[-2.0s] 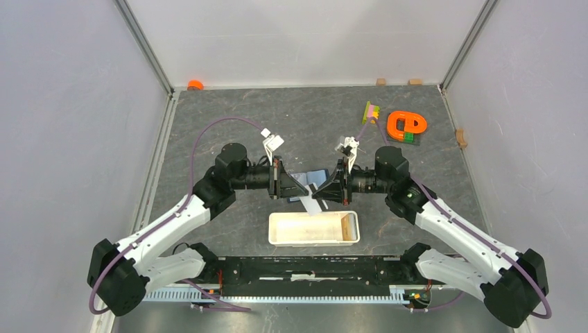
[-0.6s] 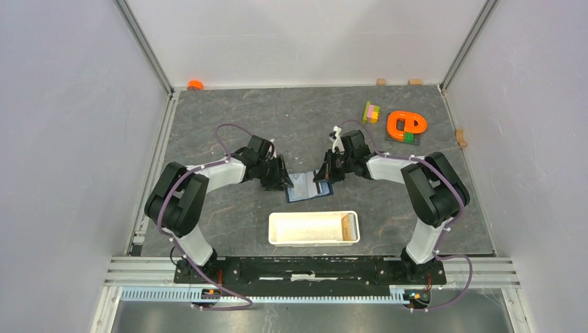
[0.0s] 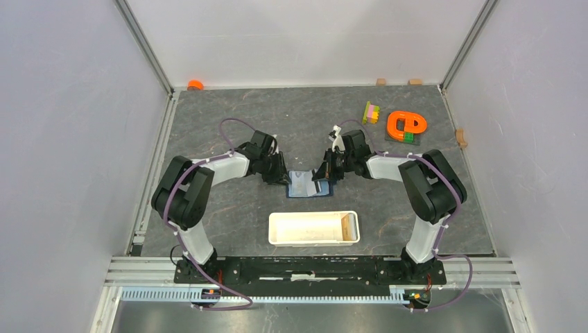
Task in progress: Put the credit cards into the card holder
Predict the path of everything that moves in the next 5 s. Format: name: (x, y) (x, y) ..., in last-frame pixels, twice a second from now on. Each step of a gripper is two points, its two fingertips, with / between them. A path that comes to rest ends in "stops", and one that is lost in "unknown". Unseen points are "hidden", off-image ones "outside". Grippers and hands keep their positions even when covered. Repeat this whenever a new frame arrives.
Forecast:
blue card holder: (310, 184) (310, 184) (310, 184) (314, 183) (318, 182) stops
robot's left gripper: (286, 183)/(290, 182) (286, 183)/(289, 182) (287, 183)/(289, 182) (288, 183)/(291, 182) (287, 184)/(294, 182) (293, 183)/(299, 181) (299, 185)/(301, 185) (300, 184)/(301, 184) (295, 183)/(301, 181) (279, 189)/(295, 187) (263, 215)/(283, 215)
robot's right gripper: (313, 179)/(313, 179) (313, 179)/(313, 179) (312, 179)/(312, 179) (311, 178)/(312, 178) (317, 176)/(325, 175) (319, 177)/(332, 176) (315, 183)/(327, 181) (309, 183)/(320, 182) (309, 183)/(324, 179) (332, 202)/(355, 195) (338, 229)/(362, 223)

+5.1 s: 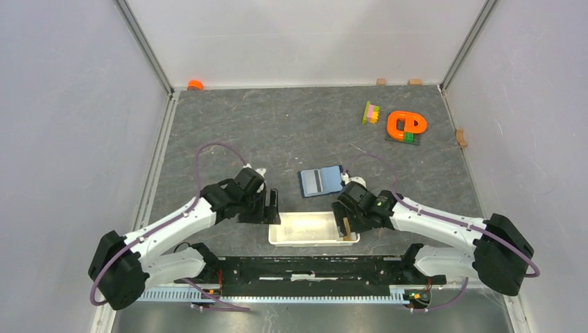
robot's left gripper: (259, 221)/(280, 222) (266, 231)/(272, 231) (268, 231)/(272, 231) stops
robot's right gripper: (341, 232)/(365, 226) (345, 235)/(370, 229) (348, 229)/(372, 226) (347, 228)/(372, 224) (345, 229)/(370, 225) (345, 225)/(370, 220) (348, 219)/(365, 216) (352, 216)/(355, 215) (351, 216)/(355, 215) (353, 214)/(355, 214) (349, 209)/(349, 209)

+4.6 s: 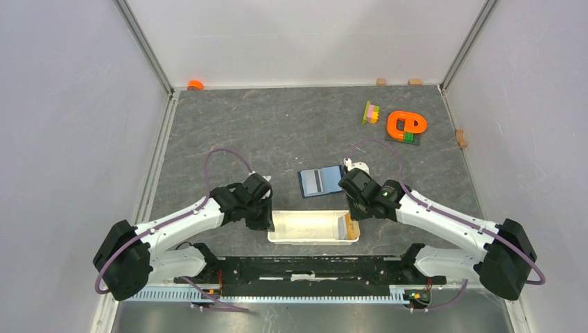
gold card: (352, 225) (351, 226) (351, 227) (346, 219) (332, 207) (321, 202) (319, 204) (325, 202) (334, 200) (335, 201) (348, 196)
silver card with black stripe: hidden hidden hidden hidden hidden hidden hidden (313, 210) (308, 214) (313, 225) (330, 225)
robot's left gripper: (272, 229)/(273, 229) (271, 229)/(273, 229) (264, 229)/(278, 229) (275, 209)/(290, 210) (294, 197)/(307, 203) (304, 198)/(307, 203) (306, 201)/(306, 201) (304, 205)/(304, 205) (298, 213)/(298, 213) (307, 224)/(307, 224) (327, 220)/(327, 220)
robot's right gripper: (353, 214)/(354, 214) (348, 209)/(348, 209) (349, 215)/(349, 215) (347, 209)/(347, 209) (330, 191)/(330, 191) (319, 192)/(319, 192) (319, 192)/(319, 192) (325, 189)/(325, 189) (333, 188)/(333, 188) (334, 190)/(334, 190) (349, 184)/(349, 184)

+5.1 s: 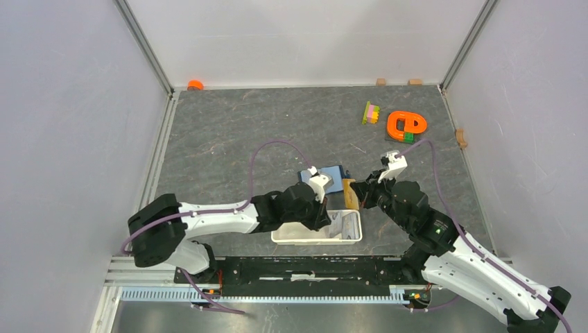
gold card: (351, 194) (353, 189) (352, 183) (339, 176) (331, 175) (322, 174) (304, 166) (308, 168) (315, 174) (319, 179) (319, 182)
robot's left gripper: (331, 221)/(331, 221) (345, 231)/(354, 239) (328, 199)/(342, 209) (319, 180)/(329, 186) (325, 174)/(328, 177) (319, 173)/(319, 173) (303, 167)/(303, 167) (304, 170)/(304, 170) (316, 172)/(316, 172) (319, 177)/(319, 177) (317, 183)/(317, 183)
robot's right gripper: (351, 183)/(351, 183) (356, 180)/(356, 180) (351, 174)/(351, 174) (340, 157)/(340, 157) (332, 166)/(332, 166) (332, 161)/(344, 155) (336, 169)/(353, 165) (342, 173)/(351, 171) (351, 172)/(351, 172) stops

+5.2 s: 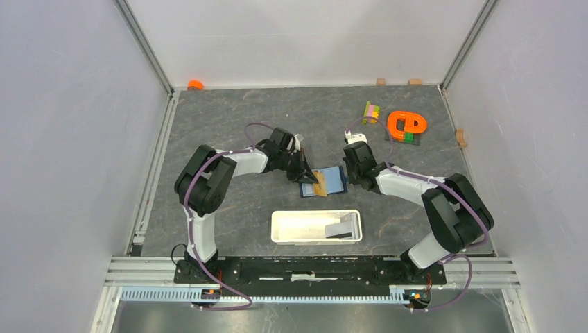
gold card: (319, 184) (319, 183) (322, 180) (322, 179) (323, 178) (327, 179) (325, 179) (326, 179) (329, 179) (333, 177) (339, 174)
robot's left gripper: (317, 182)/(317, 182) (317, 181)/(317, 181) (320, 179)/(320, 179) (320, 177)/(320, 177) (322, 177)/(322, 177) (324, 179)/(326, 178) (314, 176)/(324, 173) (315, 178)/(325, 176) (321, 184)/(331, 182) (326, 182)/(336, 180) (334, 179)/(344, 178)

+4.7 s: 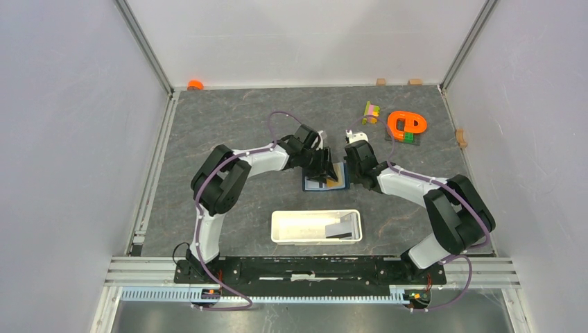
blue card holder: (325, 177) (330, 175) (329, 176) (328, 174) (323, 178) (318, 179) (315, 179) (311, 179) (299, 180) (296, 181) (294, 181)
robot's left gripper: (328, 182)/(337, 180) (336, 177)/(345, 176) (324, 177)/(338, 176) (282, 166)/(298, 163) (282, 174)/(297, 171) (283, 171)/(298, 168) (284, 172)/(299, 169) (287, 171)/(301, 167) (287, 162)/(302, 158) (289, 165)/(305, 162) (280, 176)/(294, 176)
robot's right gripper: (355, 174)/(355, 174) (356, 174)/(356, 174) (359, 173)/(359, 173) (349, 155)/(349, 155) (310, 174)/(314, 173) (323, 148)/(338, 144) (348, 161)/(359, 159) (324, 172)/(336, 167) (311, 180)/(328, 174) (307, 178)/(323, 172) (306, 177)/(323, 172)

